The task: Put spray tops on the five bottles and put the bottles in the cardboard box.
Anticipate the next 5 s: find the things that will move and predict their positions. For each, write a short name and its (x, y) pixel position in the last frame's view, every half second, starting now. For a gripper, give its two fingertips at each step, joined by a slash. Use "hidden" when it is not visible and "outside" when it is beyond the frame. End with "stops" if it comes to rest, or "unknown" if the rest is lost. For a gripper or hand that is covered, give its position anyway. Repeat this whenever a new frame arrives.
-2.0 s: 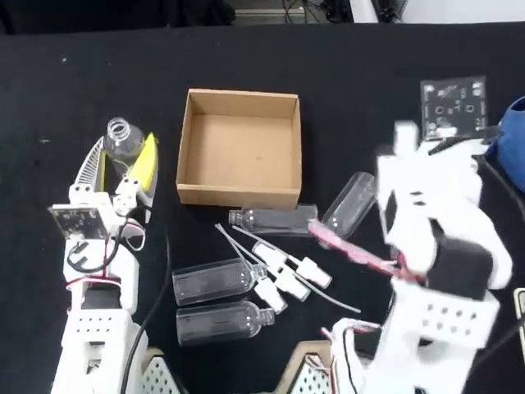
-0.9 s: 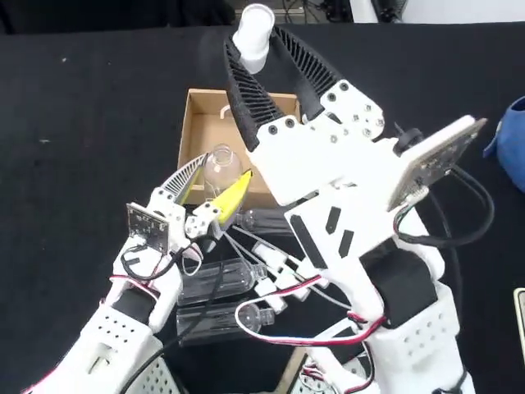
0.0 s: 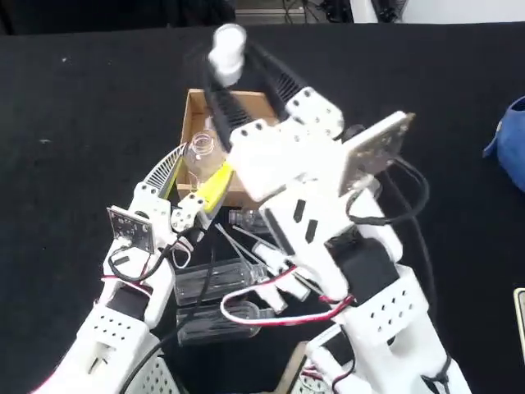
white spray top: (226, 61) (195, 85) (192, 100) (192, 130) (194, 135) stops
right gripper: (205, 59)/(244, 42) (173, 81)/(205, 62) (171, 98)/(201, 79) (177, 125)/(203, 101) (219, 119)/(238, 98) (295, 149)/(317, 144) (289, 161)/(321, 157) (291, 167)/(316, 164) (296, 169)/(313, 167) (297, 161)/(315, 159) (320, 174)/(338, 173)

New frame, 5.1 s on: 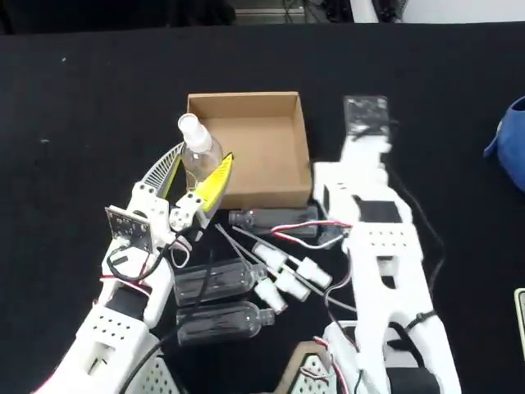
clear plastic bottle: (203, 163) (156, 153) (26, 137) (100, 89) (170, 80) (180, 86) (191, 92) (202, 98) (202, 103) (201, 109) (201, 115)
white spray top: (195, 135) (145, 124) (6, 110) (84, 56) (160, 43) (172, 49) (185, 56) (197, 62) (196, 69) (196, 77) (195, 84)
left gripper: (184, 142)/(231, 154) (134, 135)/(184, 138) (0, 122)/(44, 106) (80, 80)/(128, 76) (150, 62)/(193, 64) (162, 68)/(203, 71) (174, 74)/(213, 78) (185, 80)/(223, 85) (185, 85)/(227, 90) (185, 89)/(230, 95) (185, 93)/(234, 101)
right gripper: (328, 180)/(345, 179) (339, 193)/(355, 193) (338, 195)/(354, 195) (338, 195)/(354, 195) (351, 195)/(367, 195) stops

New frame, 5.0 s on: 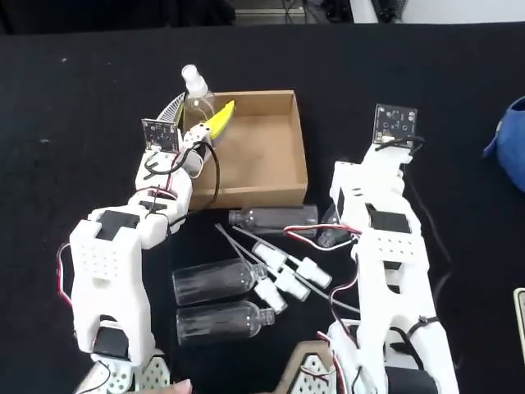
left gripper: (185, 93)/(234, 101) (180, 86)/(233, 96) (175, 86)/(236, 101) (164, 105)/(221, 115) (160, 139)/(216, 146) (160, 141)/(215, 149) (167, 142)/(216, 148) (177, 139)/(217, 144) (187, 137)/(217, 140) (183, 138)/(203, 139) (179, 140)/(192, 141)

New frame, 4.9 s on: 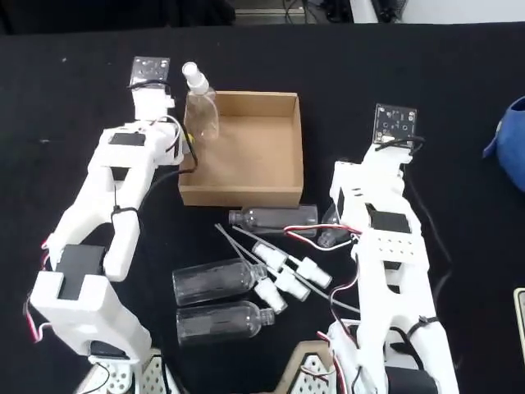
clear plastic bottle: (202, 112) (200, 113) (199, 113) (199, 113) (198, 114) (198, 114) (185, 118) (181, 119) (184, 119) stops
white spray top: (196, 81) (193, 81) (191, 81) (191, 80) (191, 81) (191, 81) (176, 86) (171, 88) (174, 88) stops
cardboard box: (242, 149) (239, 150) (234, 152) (233, 153) (233, 153) (233, 153) (223, 154) (220, 155) (222, 156) stops
left gripper: (180, 138)/(192, 138) (177, 149)/(190, 151) (172, 152)/(185, 153) (171, 153)/(183, 155) (171, 158)/(183, 159) (171, 167)/(185, 168) (165, 174)/(180, 176) (166, 174)/(186, 176) (168, 175)/(189, 178) stops
right gripper: (351, 195)/(367, 195) (351, 195)/(367, 195) (350, 194)/(367, 195) (331, 183)/(348, 185) (303, 170)/(320, 171) (296, 170)/(312, 171) (285, 168)/(301, 169) (282, 168)/(298, 169) (285, 168)/(300, 169) (287, 167)/(303, 168) (286, 152)/(302, 152)

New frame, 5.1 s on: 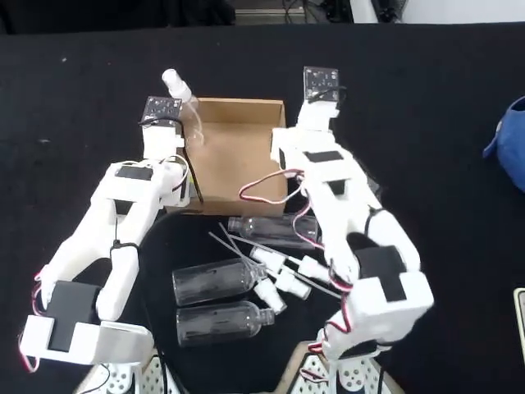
left gripper: (170, 176)/(192, 179) (170, 177)/(192, 180) (175, 181)/(197, 184) (176, 181)/(198, 184) (175, 181)/(197, 184) (172, 180)/(198, 183) (168, 175)/(202, 180) (164, 170)/(206, 176) (165, 162)/(207, 168) (170, 152)/(205, 155) (177, 154)/(210, 158)
right gripper: (286, 149)/(302, 149) (285, 146)/(300, 144) (285, 145)/(299, 144) (285, 138)/(299, 137) (283, 136)/(298, 135) (281, 134)/(296, 132) (282, 129)/(297, 128) (282, 124)/(297, 123) (308, 130)/(323, 129) (358, 144)/(372, 144) (355, 164)/(370, 166)

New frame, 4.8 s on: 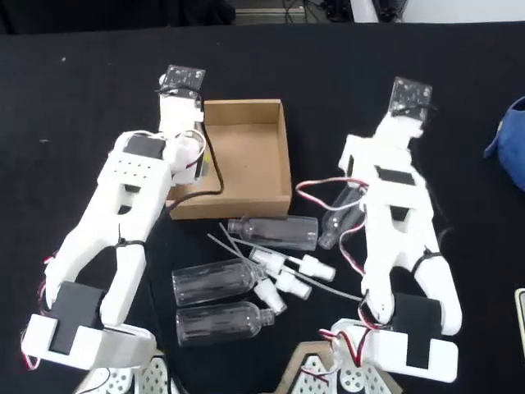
left gripper: (175, 154)/(208, 158) (182, 154)/(213, 158) (181, 152)/(209, 153) (175, 147)/(198, 146) (169, 143)/(188, 140) (114, 163)/(155, 149) (103, 170)/(133, 162) (111, 172)/(132, 169) (124, 172)/(142, 172) (165, 142)/(181, 140) (199, 137)/(218, 140)

